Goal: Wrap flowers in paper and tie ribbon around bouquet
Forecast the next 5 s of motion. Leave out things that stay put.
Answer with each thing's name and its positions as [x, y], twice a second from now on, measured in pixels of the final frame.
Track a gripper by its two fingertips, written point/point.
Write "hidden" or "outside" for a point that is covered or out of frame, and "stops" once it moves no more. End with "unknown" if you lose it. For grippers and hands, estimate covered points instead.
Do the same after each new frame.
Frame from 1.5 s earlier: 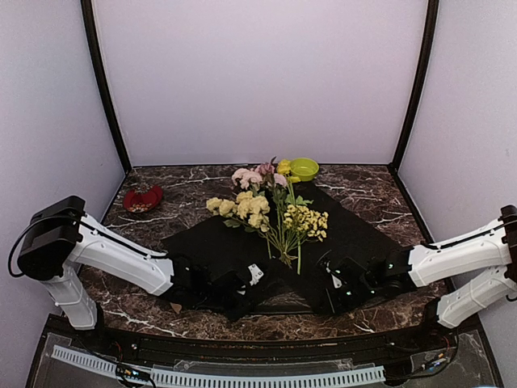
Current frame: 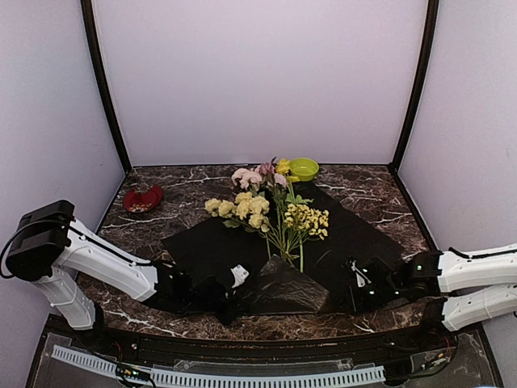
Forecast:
black wrapping paper: [284, 252] [284, 252] [283, 252] [283, 252] [283, 252] [283, 252] [286, 251] [290, 249] [294, 248] stops
robot's left gripper: [243, 304]/[248, 309] [243, 304]/[248, 309] [238, 303]/[245, 310] [185, 260]/[197, 259] [178, 279]/[191, 276] [185, 273]/[194, 272] [197, 259]/[197, 259] [227, 234]/[227, 234] [257, 226]/[257, 226] [266, 233]/[266, 233] [274, 230]/[274, 230]
robot's right gripper: [338, 308]/[342, 307] [315, 279]/[318, 279] [274, 302]/[276, 302] [272, 304]/[273, 303] [271, 304]/[273, 303] [271, 304]/[273, 303] [271, 304]/[273, 303] [270, 304]/[272, 304] [269, 307]/[271, 307] [274, 302]/[278, 302] [288, 302]/[292, 302]

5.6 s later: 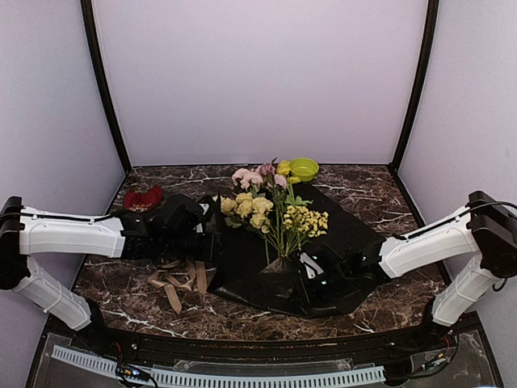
black wrapping paper: [296, 252] [291, 252] [286, 253] [281, 253] [280, 253] [280, 254] [282, 254] [285, 254] [287, 254] [290, 252] [295, 250]
robot's left gripper: [215, 246]/[229, 248] [232, 256]/[244, 266] [236, 292]/[244, 301] [227, 302]/[235, 309] [224, 304]/[234, 310] [185, 292]/[201, 293] [193, 297]/[206, 296] [208, 287]/[208, 287] [216, 280]/[216, 280] [229, 271]/[229, 271] [246, 261]/[246, 261]
robot's right gripper: [289, 301]/[293, 300] [287, 301]/[291, 300] [283, 301]/[287, 300] [272, 296]/[276, 294] [263, 309]/[266, 308] [263, 309]/[266, 308] [263, 309]/[266, 308] [263, 309]/[266, 308] [258, 308]/[261, 307] stops

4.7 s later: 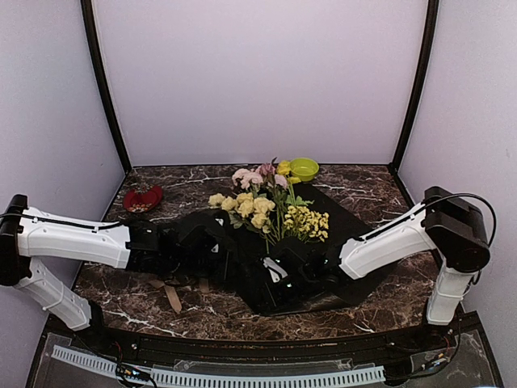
black wrapping paper: [292, 251] [297, 250] [300, 249] [303, 249] [304, 249] [305, 249] [307, 249] stops
robot's left gripper: [234, 265]/[234, 265] [256, 258]/[256, 258] [266, 262]/[266, 262] [269, 260]/[269, 260] [267, 259]/[267, 259] [270, 256]/[270, 256] [264, 239]/[280, 244] [244, 216]/[263, 221] [252, 207]/[270, 212] [260, 225]/[277, 230] [261, 229]/[277, 234]
robot's right gripper: [256, 307]/[259, 307] [257, 308]/[260, 308] [269, 303]/[273, 302] [259, 300]/[276, 294] [254, 300]/[271, 295] [265, 299]/[268, 298] [274, 303]/[274, 303] [274, 303]/[274, 303] [273, 304]/[275, 304] [273, 296]/[280, 296] [290, 285]/[290, 285]

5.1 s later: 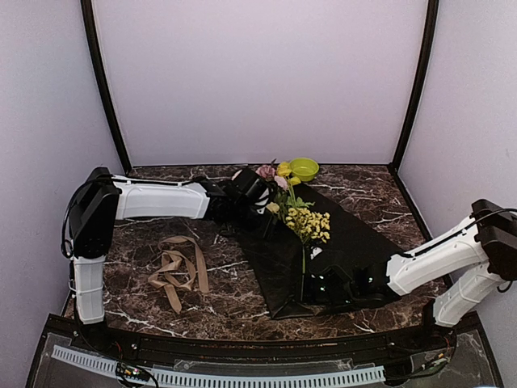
robot's left gripper: [261, 227]/[277, 233] [242, 197]/[259, 203] [241, 203]/[256, 209] [238, 187]/[254, 194] [277, 269]/[284, 284] [290, 301]/[293, 325] [288, 312]/[290, 332] [288, 319]/[289, 338] stops
robot's right gripper: [291, 285]/[291, 285] [295, 290]/[295, 290] [294, 289]/[294, 289] [299, 292]/[299, 292] [299, 294]/[299, 294] [298, 296]/[298, 296] [298, 297]/[299, 297] [310, 284]/[315, 285] [320, 276]/[329, 277] [308, 282]/[316, 281] [318, 283]/[318, 283]

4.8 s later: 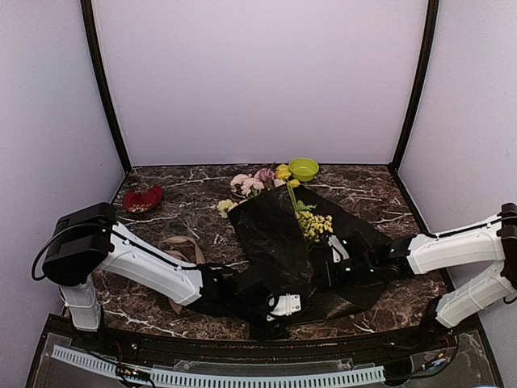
robot's left gripper: [288, 320]/[289, 338] [288, 320]/[289, 338] [288, 320]/[289, 338] [288, 320]/[289, 338] [286, 320]/[287, 338] [293, 278]/[300, 293] [296, 284]/[303, 299] stops
robot's right gripper: [313, 279]/[314, 279] [316, 281]/[316, 281] [316, 272]/[319, 272] [308, 277]/[313, 277] [309, 279]/[309, 279] [311, 283]/[311, 283] [313, 284]/[314, 284] [326, 259]/[339, 261] [344, 281]/[358, 287] [343, 306]/[356, 318] [340, 307]/[349, 319]

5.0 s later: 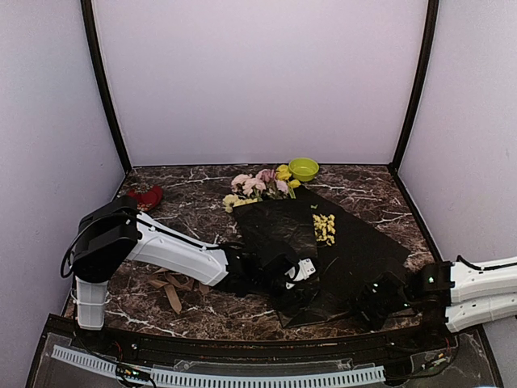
black wrapping paper: [313, 255] [306, 252] [298, 249] [290, 247] [284, 247] [284, 247] [276, 246] [274, 244] stops
bunch of pink and yellow flowers: [279, 212] [279, 212] [278, 212] [276, 212] [273, 212] [273, 212] [269, 212] stops
robot's left gripper: [297, 286]/[303, 301] [297, 286]/[303, 301] [297, 287]/[304, 302] [296, 289]/[303, 303] [283, 292]/[290, 306] [284, 279]/[294, 291] [283, 279]/[293, 289] [273, 270]/[284, 280] [222, 223]/[238, 229] [235, 254]/[249, 262] [254, 257]/[260, 260]
robot's right gripper: [340, 307]/[349, 319] [347, 308]/[347, 308] [331, 295]/[331, 295] [311, 298]/[311, 298] [299, 309]/[299, 309] [296, 310]/[296, 310] [290, 316]/[290, 316] [285, 327]/[285, 327] stops

